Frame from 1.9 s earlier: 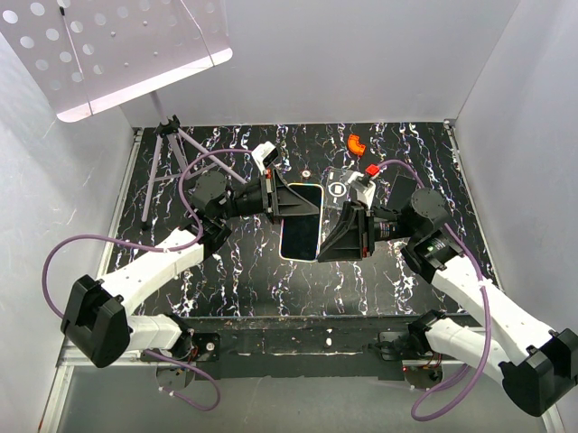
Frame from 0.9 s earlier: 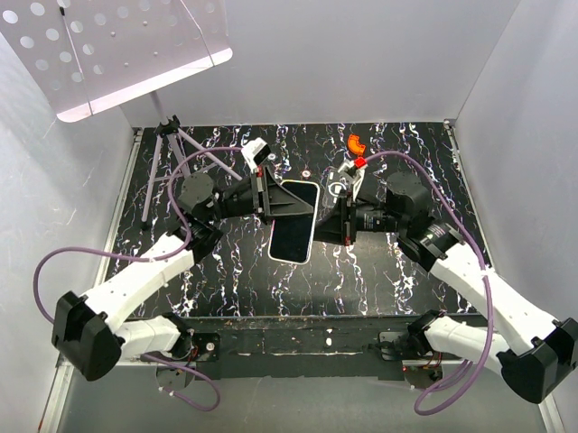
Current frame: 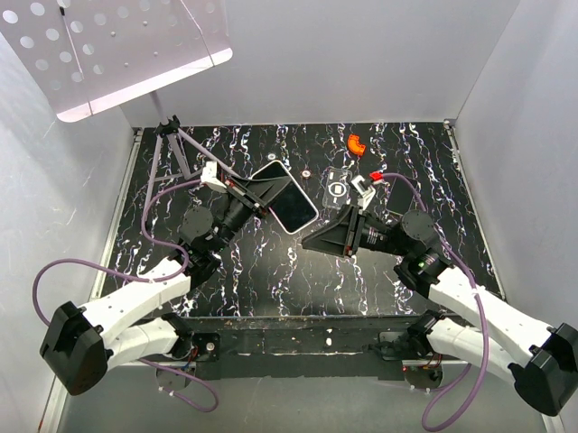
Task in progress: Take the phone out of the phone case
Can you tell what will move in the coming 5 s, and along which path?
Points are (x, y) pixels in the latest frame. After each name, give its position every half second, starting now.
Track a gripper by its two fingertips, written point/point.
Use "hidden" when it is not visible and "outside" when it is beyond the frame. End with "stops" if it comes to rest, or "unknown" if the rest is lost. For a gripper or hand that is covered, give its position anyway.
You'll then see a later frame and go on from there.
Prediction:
dark blue smartphone: (284, 197) (290, 198) (296, 199) (298, 197) (293, 193) (290, 187) (291, 192) (295, 202) (296, 203) (300, 202) (304, 203)
cream phone case: (284, 197) (290, 198) (296, 199) (299, 197) (293, 193) (290, 187) (291, 192) (295, 202) (296, 203) (300, 202) (304, 203)
robot's left gripper: (290, 178)/(289, 177) (300, 179)/(299, 177) (304, 182)/(303, 180) (311, 183)/(309, 179) (304, 181)/(302, 175) (310, 188)/(310, 187) (309, 198)/(310, 197) (313, 212)/(314, 212) (312, 209)/(314, 210) (310, 188)/(310, 186) (315, 186)/(315, 185)
robot's right gripper: (303, 242)/(302, 240) (296, 230)/(297, 228) (294, 235)/(294, 234) (294, 234)/(295, 229) (284, 224)/(288, 216) (315, 237)/(326, 226) (324, 256)/(327, 246) (317, 245)/(315, 239) (310, 233)/(310, 233) (311, 234)/(311, 234) (314, 239)/(314, 238)

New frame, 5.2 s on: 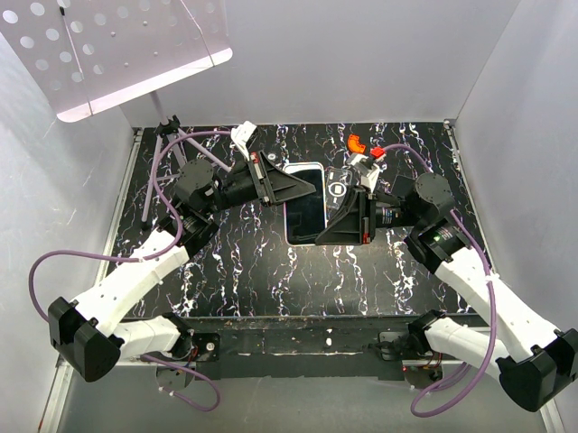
dark blue smartphone: (305, 204) (303, 208) (300, 207) (297, 192) (294, 197) (294, 197) (294, 194) (294, 195) (293, 194) (291, 193) (299, 193)
cream phone case: (305, 204) (303, 208) (300, 207) (297, 193) (294, 197) (294, 197) (294, 194) (294, 195) (293, 194) (291, 193) (299, 193)
robot's left gripper: (315, 186)/(315, 186) (315, 189)/(315, 188) (315, 195)/(315, 193) (311, 176)/(310, 174) (303, 180)/(304, 178) (303, 180)/(304, 178) (304, 176)/(305, 175) (305, 177)/(305, 175) (305, 176)/(305, 174) (305, 178)/(305, 176) (290, 202)/(297, 197)
robot's right gripper: (315, 240)/(314, 238) (315, 243)/(314, 241) (304, 250)/(304, 245) (308, 230)/(311, 225) (326, 257)/(328, 255) (313, 234)/(315, 233) (310, 227)/(312, 228) (312, 227)/(314, 228) (307, 225)/(308, 226) (297, 222)/(297, 222) (310, 227)/(310, 227)

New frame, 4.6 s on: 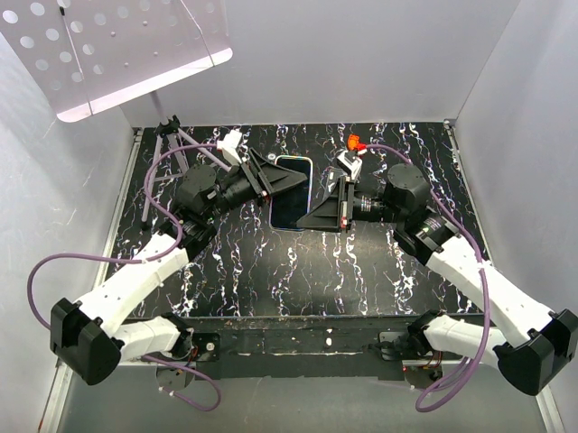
dark blue smartphone: (291, 193) (302, 193) (314, 193) (322, 192) (323, 191) (326, 194) (328, 208) (353, 229) (377, 249) (374, 250) (381, 241)
cream phone case: (291, 193) (302, 193) (314, 193) (322, 193) (323, 192) (321, 192) (311, 196) (320, 217) (330, 237) stops
robot's left gripper: (302, 185)/(306, 177) (284, 205)/(292, 203) (286, 223)/(291, 221) (296, 225)/(299, 224) (301, 226)/(304, 224) (309, 216)/(311, 215) (299, 214)/(300, 213) (305, 247)/(307, 247) (321, 248)/(322, 247) (312, 256)/(330, 242) (283, 261)/(307, 248)
robot's right gripper: (298, 222)/(298, 222) (316, 226)/(316, 226) (324, 225)/(324, 225) (324, 221)/(324, 221) (324, 221)/(324, 221) (324, 221)/(324, 221) (329, 236)/(329, 236) (362, 270)/(362, 270) (371, 274)/(371, 274) (369, 274)/(369, 274) (376, 262)/(376, 262)

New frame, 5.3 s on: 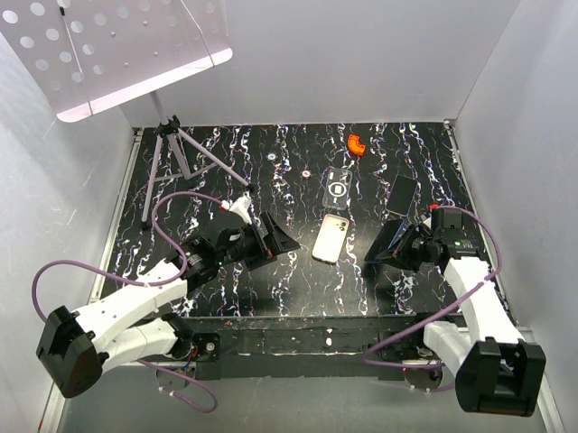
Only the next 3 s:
robot's left gripper: (277, 257)/(298, 244) (276, 263)/(296, 250) (276, 262)/(296, 249) (276, 262)/(296, 249) (280, 257)/(301, 245) (259, 211)/(285, 206) (192, 181)/(222, 179)
robot's right gripper: (379, 258)/(379, 258) (385, 252)/(385, 252) (383, 253)/(384, 253) (386, 246)/(400, 261) (378, 239)/(399, 249) (400, 229)/(425, 236) (414, 228)/(442, 233)

